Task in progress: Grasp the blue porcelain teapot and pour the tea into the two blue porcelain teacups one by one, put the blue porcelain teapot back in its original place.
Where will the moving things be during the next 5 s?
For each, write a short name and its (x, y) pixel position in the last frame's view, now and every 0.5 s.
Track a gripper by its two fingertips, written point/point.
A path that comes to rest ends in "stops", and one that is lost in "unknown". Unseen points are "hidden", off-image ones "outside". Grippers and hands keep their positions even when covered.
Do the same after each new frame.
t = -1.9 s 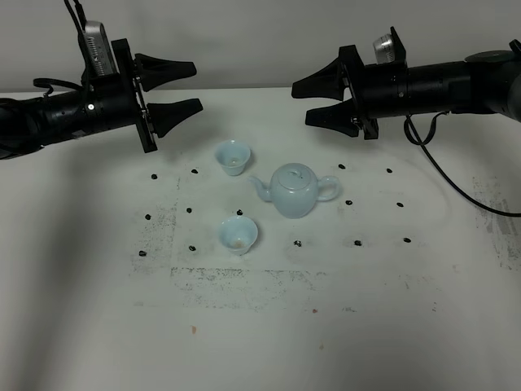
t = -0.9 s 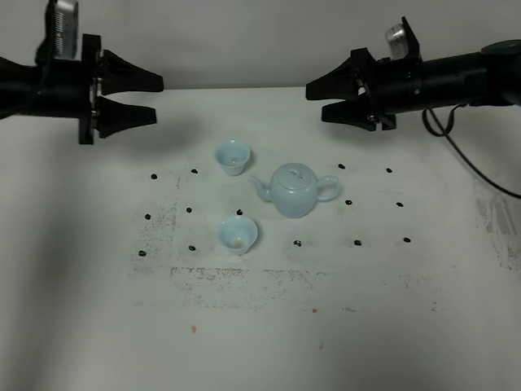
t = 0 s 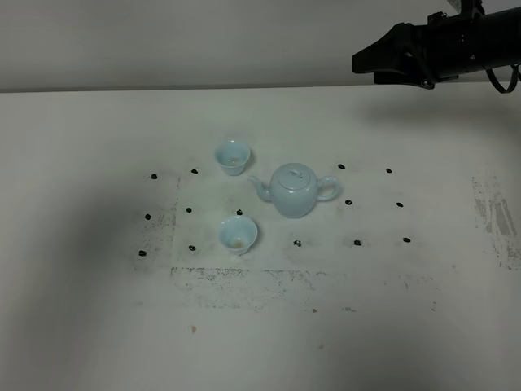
right gripper: (353, 64)/(374, 78) (351, 67)/(373, 81) (353, 70)/(374, 83) (353, 77)/(375, 89) (361, 85)/(379, 95) (357, 116)/(377, 120) (345, 148)/(368, 149) (336, 163)/(358, 164) (328, 173)/(348, 174) (321, 183)/(340, 184) (314, 191)/(334, 192)

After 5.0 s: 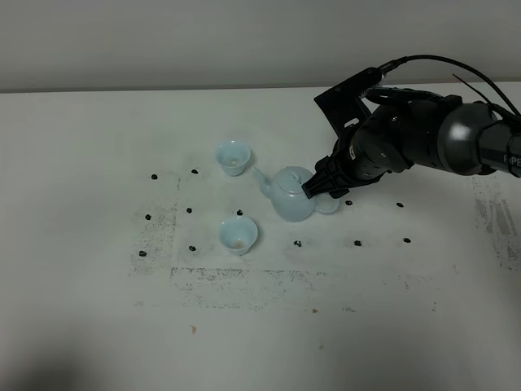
right gripper: (314, 191)/(334, 192) (320, 199)/(340, 201) (314, 208)/(335, 209) (339, 193)/(363, 193) (361, 223)/(386, 224) (356, 242)/(380, 242) (338, 236)/(361, 236) (337, 236)/(357, 233) (329, 220)/(350, 216) (321, 217)/(342, 213) (312, 215)/(333, 212)

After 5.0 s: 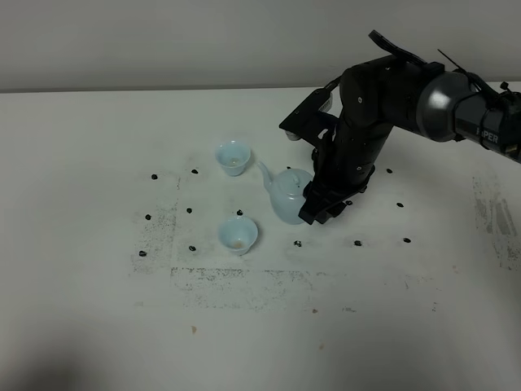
right gripper: (313, 215)/(333, 212) (311, 214)/(331, 211) (309, 213)/(330, 209) (310, 216)/(330, 211) (310, 216)/(331, 211) (308, 217)/(329, 212) (308, 218)/(328, 213) (308, 218)/(328, 213) (308, 218)/(327, 213) (310, 218)/(323, 213) (312, 215)/(319, 211)

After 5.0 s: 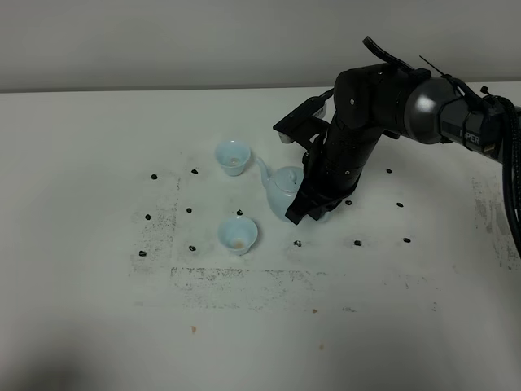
blue porcelain teapot: (291, 193) (292, 193) (297, 181) (301, 156) (292, 122) (291, 123) (287, 126) (282, 126) (279, 123) (276, 116) (273, 115)
right gripper: (312, 215)/(318, 211) (312, 215)/(318, 211) (320, 201)/(326, 197) (329, 169)/(334, 164) (323, 132)/(327, 126) (324, 128)/(326, 123) (320, 130)/(321, 124) (316, 127)/(315, 121) (312, 122)/(310, 116) (308, 115)/(306, 108) (305, 112)/(302, 106)

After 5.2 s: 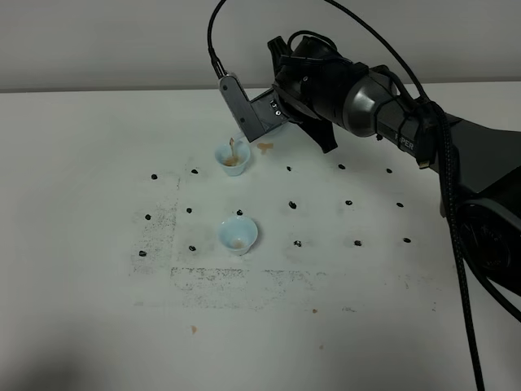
blue porcelain teapot: (273, 115) (274, 112) (274, 112) (274, 110) (276, 108) (277, 105) (277, 105) (275, 108) (273, 110) (277, 111) (285, 104)
right gripper: (304, 111)/(301, 105) (305, 107)/(301, 102) (305, 106)/(301, 100) (305, 103)/(301, 98) (305, 100)/(301, 95) (306, 97)/(301, 92) (306, 97)/(301, 92) (305, 100)/(300, 95) (303, 103)/(299, 97) (306, 108)/(304, 103) (313, 114)/(315, 109)

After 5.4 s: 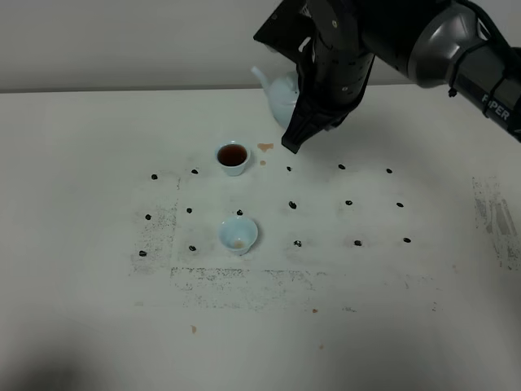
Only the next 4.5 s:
blue porcelain teapot: (292, 99) (292, 142) (290, 160) (288, 170) (287, 181) (284, 192) (296, 201) (294, 202) (288, 200) (284, 200)
right gripper: (318, 118)/(325, 114) (315, 164)/(322, 159) (312, 181)/(318, 177) (314, 189)/(319, 185) (315, 198)/(320, 192) (316, 205)/(319, 199) (330, 207)/(331, 200) (328, 204)/(327, 197) (321, 199)/(319, 193) (317, 196)/(314, 191)

